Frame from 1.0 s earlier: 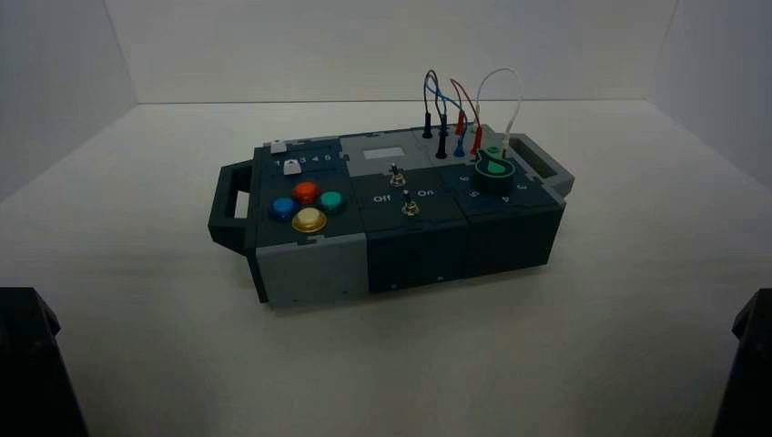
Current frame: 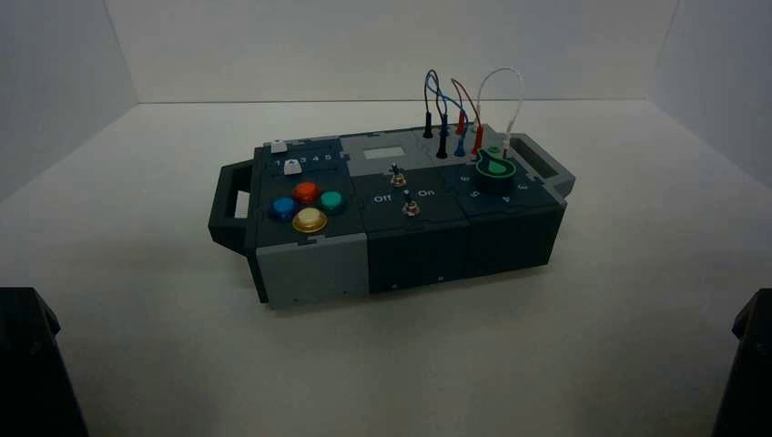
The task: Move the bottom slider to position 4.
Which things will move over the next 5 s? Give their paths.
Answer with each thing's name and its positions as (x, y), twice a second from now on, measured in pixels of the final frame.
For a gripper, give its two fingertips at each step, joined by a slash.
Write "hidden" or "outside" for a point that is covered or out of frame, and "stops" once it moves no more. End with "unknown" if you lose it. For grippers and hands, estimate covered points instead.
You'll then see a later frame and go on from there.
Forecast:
robot's left gripper: outside outside (163, 5)/(163, 5) (174, 30)/(174, 30) (191, 64)/(191, 64) (210, 73)/(210, 73) (219, 90)/(219, 90) (221, 98)/(221, 97) (221, 97)/(221, 97) (232, 109)/(233, 109) (252, 146)/(253, 146)
robot's right gripper: outside outside outside outside (565, 20)/(565, 20) (540, 10)/(541, 10) (525, 4)/(525, 4) (495, 34)/(496, 33) (472, 39)/(472, 39) (472, 38)/(472, 38) (464, 49)/(465, 49)

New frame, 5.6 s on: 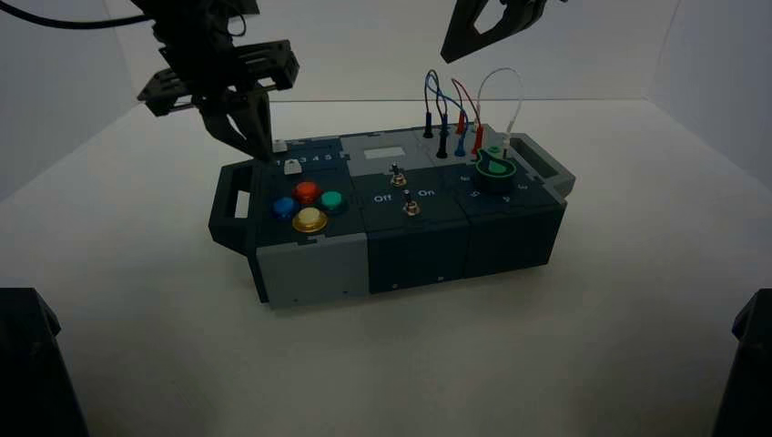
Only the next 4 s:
white slider knob: (292, 167) (300, 166) (307, 165) (314, 164) stops
robot's left gripper: (270, 154)/(270, 154) (292, 163)/(292, 163) (296, 160)/(297, 160) (307, 158)/(308, 158) (307, 161)/(307, 161) (310, 156)/(310, 156) (310, 156)/(310, 156) (308, 122)/(308, 122) (305, 97)/(305, 97)
robot's right gripper: (462, 44)/(463, 44) (460, 47)/(461, 46) (460, 47)/(460, 47) (460, 48)/(460, 48) (461, 49)/(461, 49) (462, 55)/(463, 55) (463, 56)/(463, 56) (465, 61)/(466, 61) (466, 62)/(466, 62)

